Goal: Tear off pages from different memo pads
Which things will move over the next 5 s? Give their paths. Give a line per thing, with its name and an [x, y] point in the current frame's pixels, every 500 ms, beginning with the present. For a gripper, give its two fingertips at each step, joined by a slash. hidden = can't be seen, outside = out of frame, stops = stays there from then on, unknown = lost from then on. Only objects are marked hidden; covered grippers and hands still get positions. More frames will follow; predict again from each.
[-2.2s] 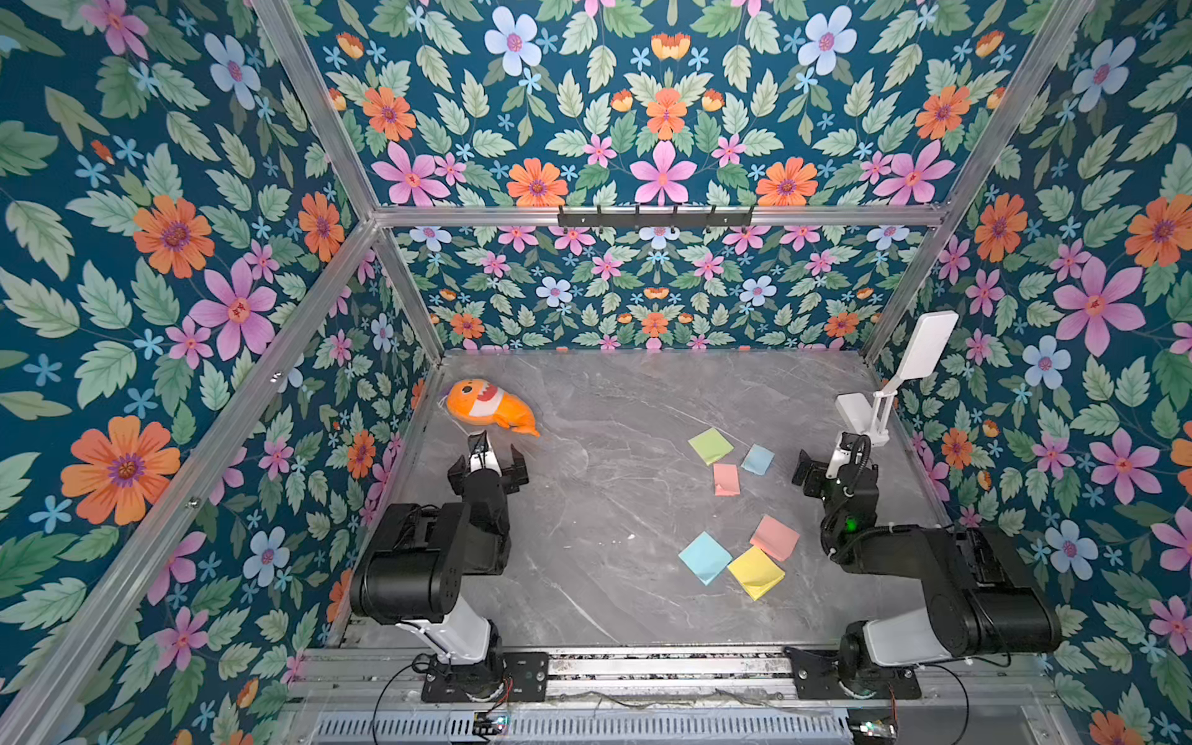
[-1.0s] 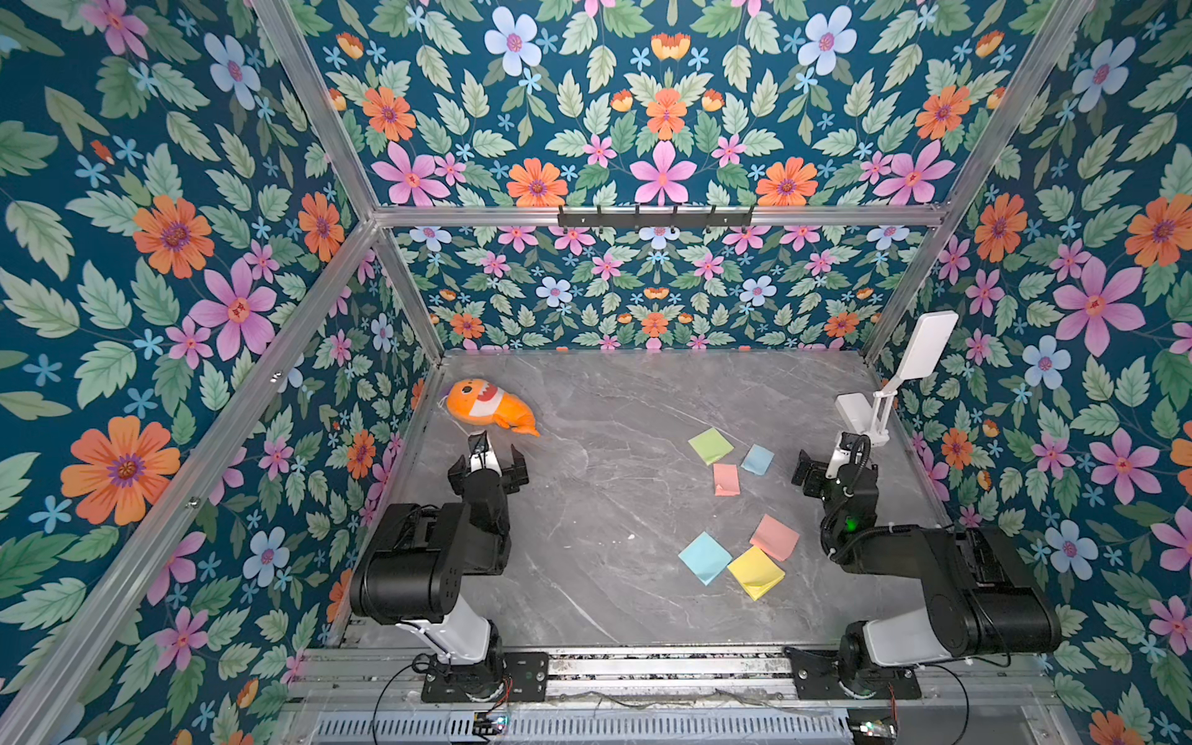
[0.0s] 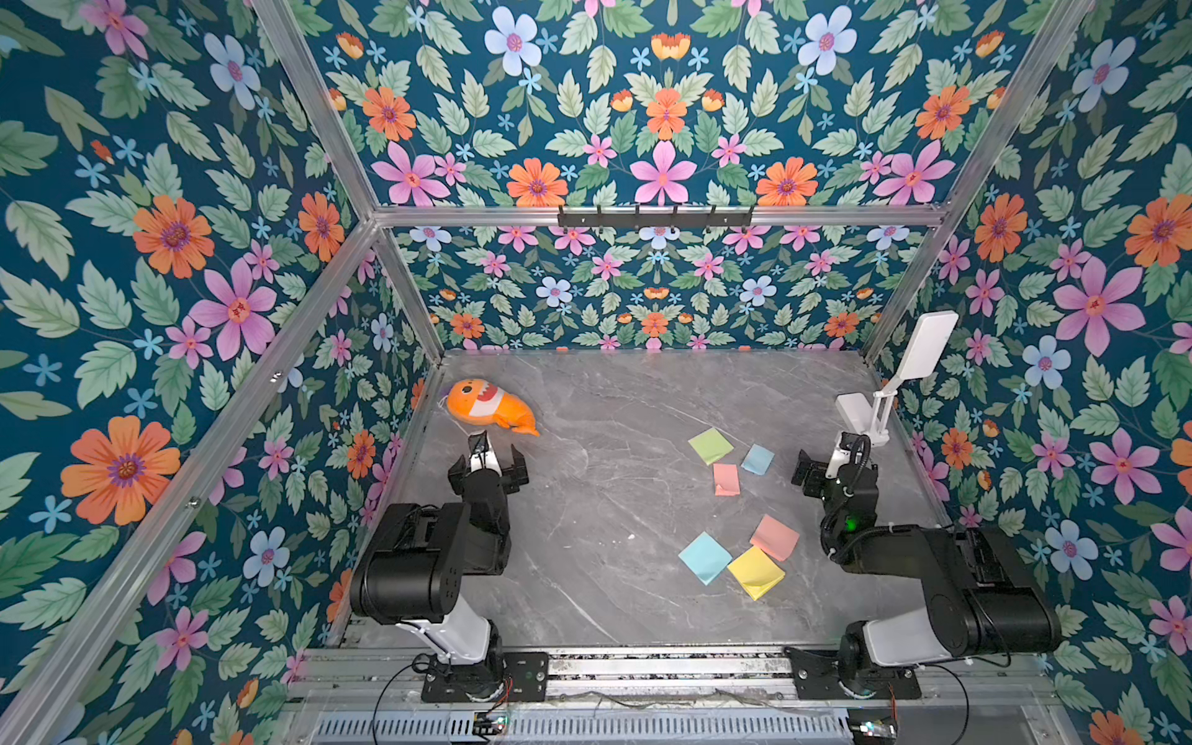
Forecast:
green memo pad: [710, 445] [710, 445] [710, 445] [710, 445] [710, 445] [710, 445] [710, 445] [710, 444] [688, 454] [666, 467] [663, 467]
green memo page: [710, 445] [710, 445] [710, 445] [710, 445] [710, 445] [710, 445] [710, 445] [710, 444] [688, 454] [666, 467] [663, 467]
robot's left gripper: [463, 457]/[509, 448] [451, 432]/[498, 419] [494, 418]/[531, 405] [585, 437]/[619, 438] [639, 420]/[670, 422] [665, 420]/[689, 420] [680, 434]/[694, 433] [687, 441]/[696, 440] [635, 438]/[653, 433] [635, 466]/[651, 461] [621, 467]/[637, 461]
robot's right gripper: [803, 453]/[848, 461] [807, 422]/[856, 428] [822, 433]/[852, 452] [772, 458]/[793, 473] [735, 453]/[747, 467] [727, 451]/[738, 464] [720, 442]/[729, 454] [720, 445]/[724, 449] [714, 435]/[715, 436] [672, 465]/[672, 465] [678, 465]/[678, 466]

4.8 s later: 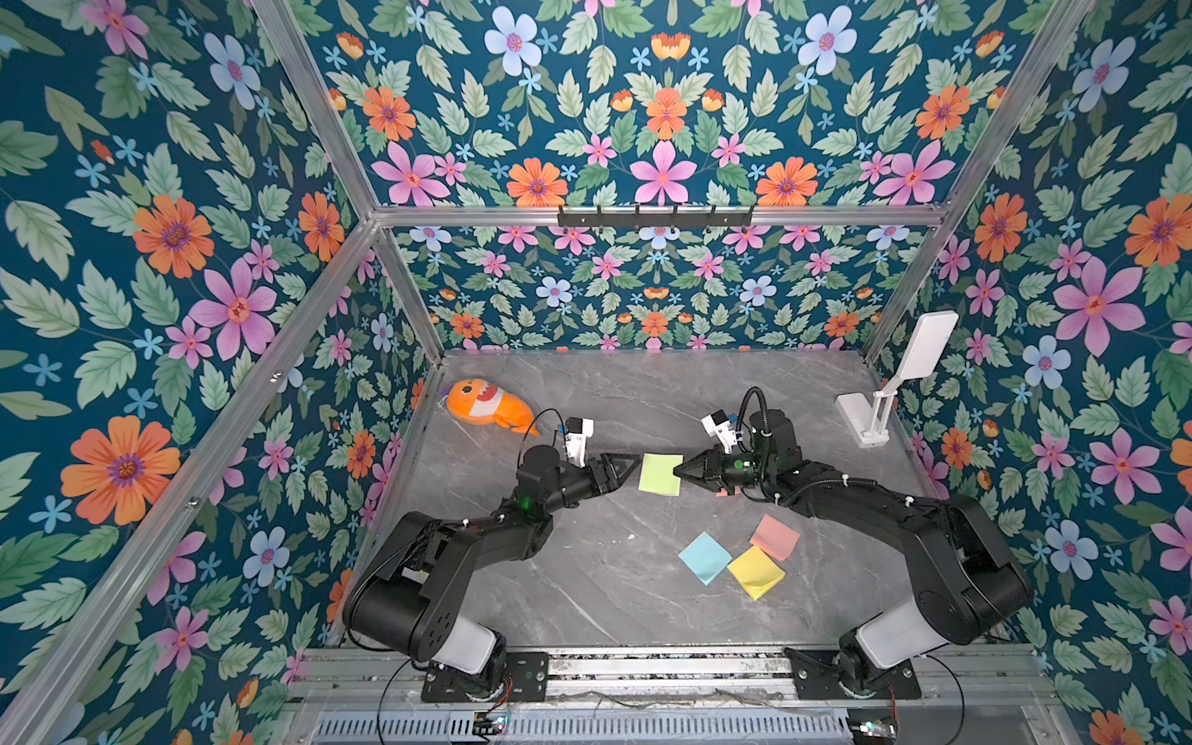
green memo pad: [661, 473] [667, 456] [673, 457] [671, 458] [664, 471] [656, 488] [657, 494] stops
green memo page: [661, 473] [667, 456] [673, 457] [671, 458] [664, 471] [656, 488] [657, 494] stops
robot's left gripper: [625, 464]/[638, 458] [626, 464]/[645, 457] [643, 464]/[661, 457] [652, 454]/[660, 449] [645, 435]/[646, 434] [652, 472]/[653, 471] stops
robot's right gripper: [674, 470]/[675, 471] [679, 458]/[679, 458] [683, 460]/[683, 461] [680, 466]/[680, 467] [686, 463]/[694, 475] [687, 508]/[705, 498] [657, 527]/[677, 504] [661, 517]/[681, 496] [659, 513]/[673, 499] [659, 503]/[660, 502] [665, 493]/[666, 493]

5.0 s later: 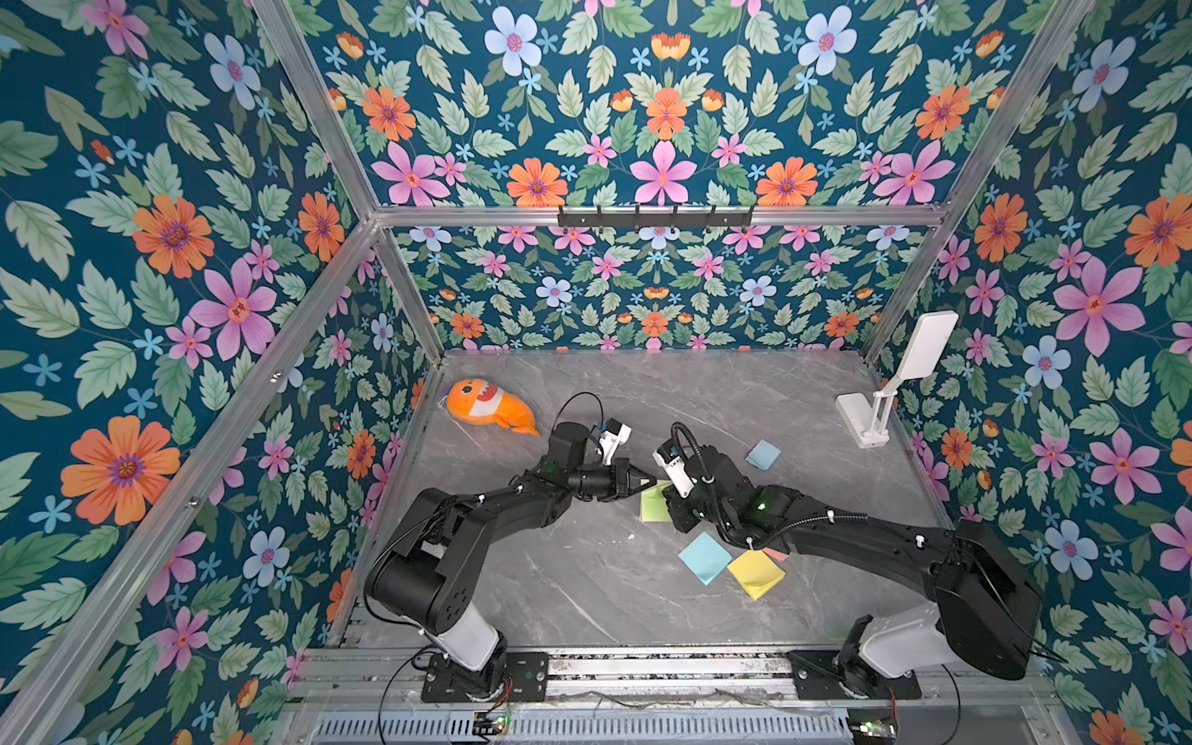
robot's left gripper: [655, 481]/[656, 481] [645, 476]/[646, 476] [645, 480]/[645, 480] [645, 480]/[646, 480] [645, 483]/[646, 483] [643, 481]/[648, 479] [620, 480]/[636, 482] [613, 491]/[625, 489] [619, 496]/[628, 493] [619, 494]/[626, 492] [628, 494]/[646, 498]
robot's right gripper: [665, 493]/[665, 492] [660, 521]/[675, 505] [643, 515]/[657, 496] [638, 512]/[651, 494] [644, 496]/[645, 496] [651, 490]/[651, 489] [652, 483]/[652, 482] [658, 537]/[674, 518] [653, 532]/[664, 516] [659, 518]/[659, 518] [664, 494]/[665, 493]

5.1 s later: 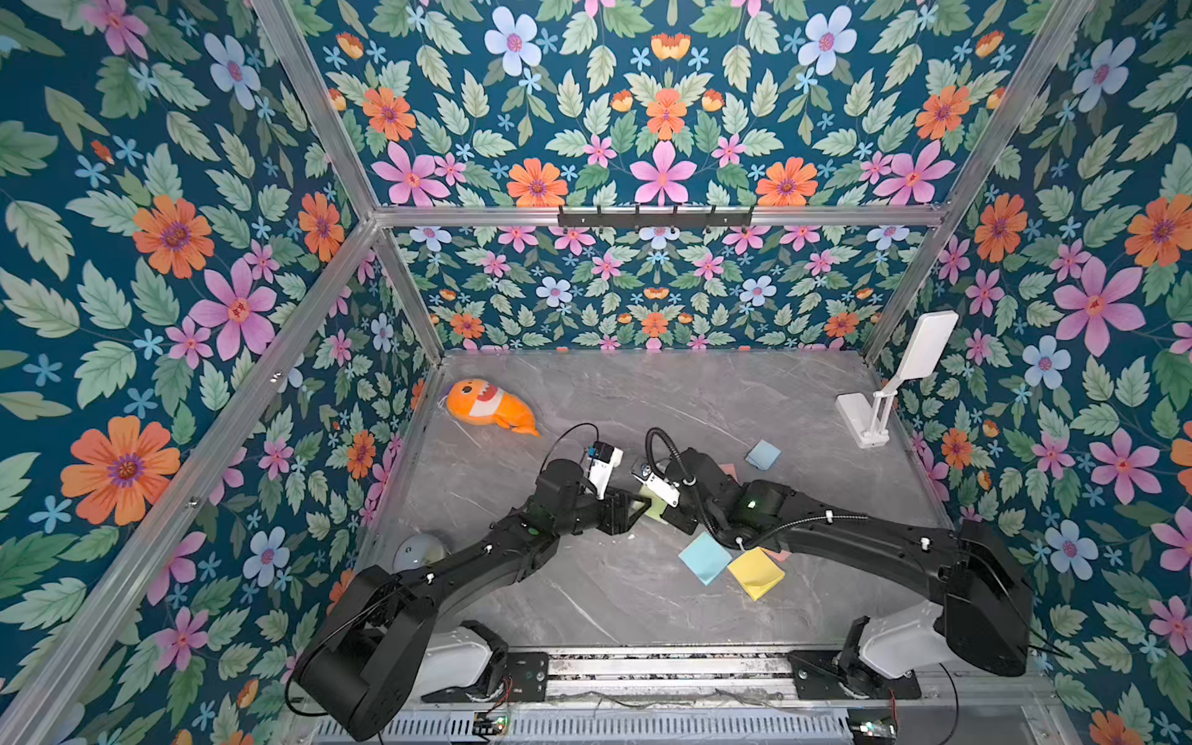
green memo page: [656, 501] [663, 507] [665, 507] [664, 503] [662, 497] [660, 491] [655, 490] [652, 491] [652, 489] [630, 474] [590, 451]
robot's left gripper: [632, 496]/[649, 502] [638, 486]/[656, 499] [650, 500]/[660, 510] [659, 503]/[660, 503] [659, 497]/[659, 497] [653, 494]/[653, 494] [640, 496]/[641, 496] [641, 496]/[642, 496] [642, 495]/[642, 495] [637, 495]/[637, 495] [578, 467]/[578, 467]
robot's right gripper: [664, 489]/[665, 488] [667, 495]/[667, 494] [669, 494]/[669, 493] [668, 489]/[668, 488] [676, 479]/[676, 478] [688, 448]/[689, 448] [692, 460]/[697, 455] [656, 496]/[668, 477] [656, 468]/[657, 468] [699, 433]/[699, 433] [690, 444]/[691, 444]

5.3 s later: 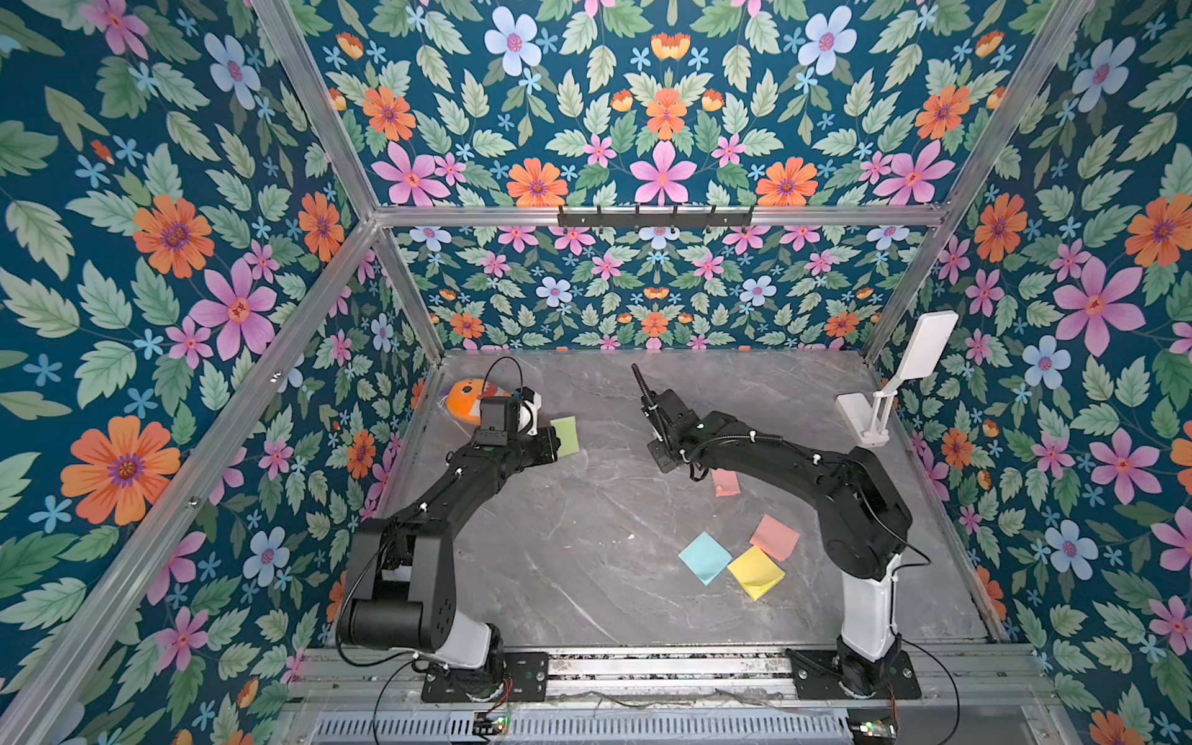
large blue memo pad: [704, 557] [704, 557] [704, 557] [704, 557] [704, 557] [704, 557] [704, 557] [703, 557] [697, 557] [693, 557] [685, 527]
robot's left gripper: [559, 443]/[559, 443] [559, 442]/[559, 442] [561, 451]/[562, 451] [550, 458]/[557, 458] [544, 451]/[562, 452] [552, 433]/[588, 436] [546, 445]/[580, 436] [646, 527]/[676, 532] [669, 564]/[686, 568] [675, 565]/[687, 567] [636, 519]/[660, 516]
robot's right gripper: [669, 446]/[670, 445] [635, 479]/[648, 471] [649, 448]/[666, 448] [656, 452]/[671, 455] [682, 470]/[711, 477] [740, 488]/[762, 496] [740, 529]/[759, 536] [717, 532]/[741, 540] [707, 552]/[722, 559] [705, 554]/[707, 555] [698, 525]/[699, 526]

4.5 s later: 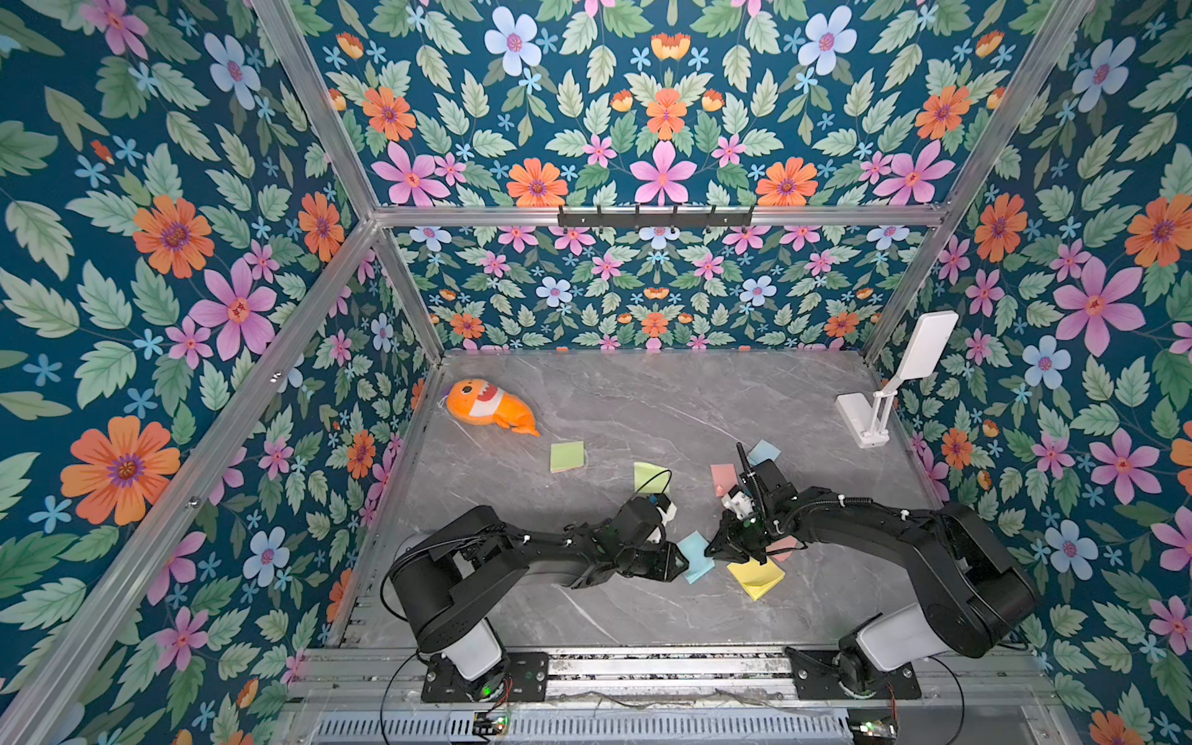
large blue memo pad: [693, 557] [685, 527] [668, 498] [659, 500] [660, 504] [661, 507] [662, 513] [664, 525] [665, 530] stops
robot's left gripper: [675, 565]/[687, 567] [636, 519]/[660, 516] [650, 496]/[663, 493] [648, 482]/[649, 482] [643, 490]/[643, 489] [646, 494]/[647, 494] [657, 495]/[657, 495] [662, 505]/[662, 505] [663, 510]/[663, 510] stops
robot's right gripper: [705, 554]/[707, 555] [698, 525]/[699, 526] [678, 500]/[679, 501] [671, 498]/[675, 507] [692, 495]/[693, 495] [708, 507]/[709, 507] [695, 522]/[713, 520] [680, 540]/[699, 528] [669, 537]/[688, 524] stops

